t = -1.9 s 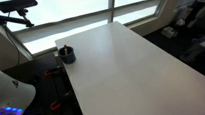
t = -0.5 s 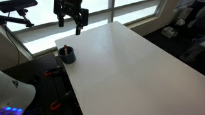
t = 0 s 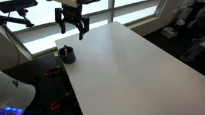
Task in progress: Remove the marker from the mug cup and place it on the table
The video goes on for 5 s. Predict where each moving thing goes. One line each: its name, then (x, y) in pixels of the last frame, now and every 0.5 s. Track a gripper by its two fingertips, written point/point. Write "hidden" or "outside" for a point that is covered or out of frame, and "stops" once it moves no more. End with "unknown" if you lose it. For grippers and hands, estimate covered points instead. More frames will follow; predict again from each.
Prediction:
gripper: (81, 39)/(65, 33) (73, 53)/(56, 50) (73, 53)/(57, 51) (76, 52)/(60, 50) (74, 47)/(59, 45) (70, 45)/(56, 44) (69, 48)/(55, 47) (65, 50)/(60, 49) (70, 49)/(60, 48) (73, 49)/(61, 48) (73, 48)/(60, 47)

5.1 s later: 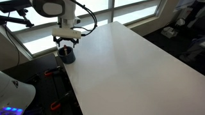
gripper: (74, 47)/(61, 46) (73, 45)/(60, 45) (70, 45)/(56, 44) (69, 46)/(54, 45) (68, 48)/(54, 46) (67, 48)/(56, 47) (67, 49)/(60, 49) (69, 53)/(59, 52) (68, 53)/(60, 53) (70, 53)/(59, 52) (71, 52)/(58, 52)

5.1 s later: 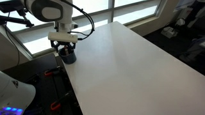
gripper: (70, 52)/(58, 52) (70, 53)/(58, 52) (68, 53)/(59, 53) (68, 54)/(58, 53) (68, 52)/(59, 51) (68, 50)/(62, 50) (71, 49)/(65, 50) (69, 52)/(63, 52) (68, 53)/(64, 53) (67, 55)/(65, 56) (66, 59)/(66, 59)

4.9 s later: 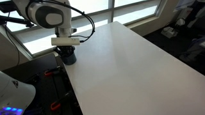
gripper: (66, 59)/(66, 59) (66, 59)/(66, 59) (70, 56)/(63, 57) (72, 53)/(62, 54) (69, 53)/(65, 54) (67, 54)/(67, 54) (69, 53)/(65, 53) (68, 49)/(68, 49) (70, 45)/(70, 45) (66, 46)/(65, 46) (69, 46)/(62, 46)

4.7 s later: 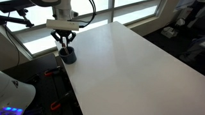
red-capped marker: (67, 51) (67, 51) (67, 51) (67, 51) (67, 51) (66, 51) (65, 52) (65, 53) (67, 52) (70, 50) (78, 45)
gripper: (68, 46)/(63, 46) (71, 46)/(61, 46) (75, 49)/(60, 48) (73, 51)/(59, 50) (70, 47)/(56, 47) (67, 46)/(56, 47) (64, 47)/(61, 47) (65, 47)/(62, 47) (68, 45)/(65, 45) (70, 42)/(67, 43) (72, 34)/(69, 34)

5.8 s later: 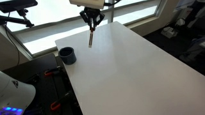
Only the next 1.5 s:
red-capped marker: (91, 38) (93, 55) (89, 66) (89, 67)
gripper: (94, 30)/(91, 29) (98, 49)/(95, 48) (94, 61)/(92, 59) (99, 61)/(90, 57)

